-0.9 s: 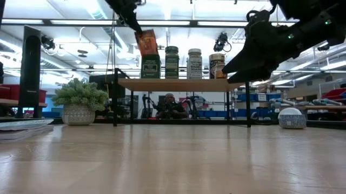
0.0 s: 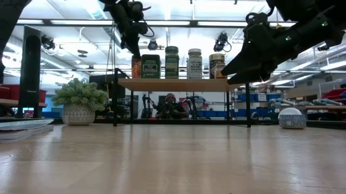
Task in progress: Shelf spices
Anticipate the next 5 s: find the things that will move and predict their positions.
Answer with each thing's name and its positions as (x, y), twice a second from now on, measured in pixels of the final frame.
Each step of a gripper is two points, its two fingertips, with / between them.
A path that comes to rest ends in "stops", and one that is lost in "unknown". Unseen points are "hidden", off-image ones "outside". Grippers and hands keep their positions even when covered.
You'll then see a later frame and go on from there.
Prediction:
robot's left gripper: (140, 58)/(140, 58) (140, 58)/(140, 58) (140, 59)/(140, 58) (138, 48)/(139, 46) (141, 31)/(141, 28) (126, 23)/(125, 19) (108, 37)/(105, 33) (100, 43)/(97, 39) (97, 42)/(95, 38) (97, 42)/(95, 38) (95, 41)/(92, 37)
robot's right gripper: (222, 75)/(228, 84) (222, 75)/(228, 84) (222, 75)/(228, 84) (222, 75)/(228, 84) (221, 74)/(228, 83) (218, 69)/(224, 77) (237, 50)/(238, 63) (258, 59)/(258, 73) (261, 61)/(262, 74) (272, 62)/(269, 77) (289, 60)/(278, 79)

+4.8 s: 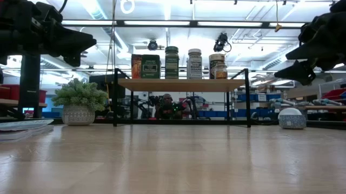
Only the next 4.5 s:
robot's left gripper: (96, 41)/(93, 38) (94, 41)/(90, 37) (93, 58)/(89, 55) stops
robot's right gripper: (285, 59)/(275, 76) (293, 59)/(279, 78) (298, 65)/(281, 80) (294, 76)/(278, 88) (286, 61)/(271, 77) stops

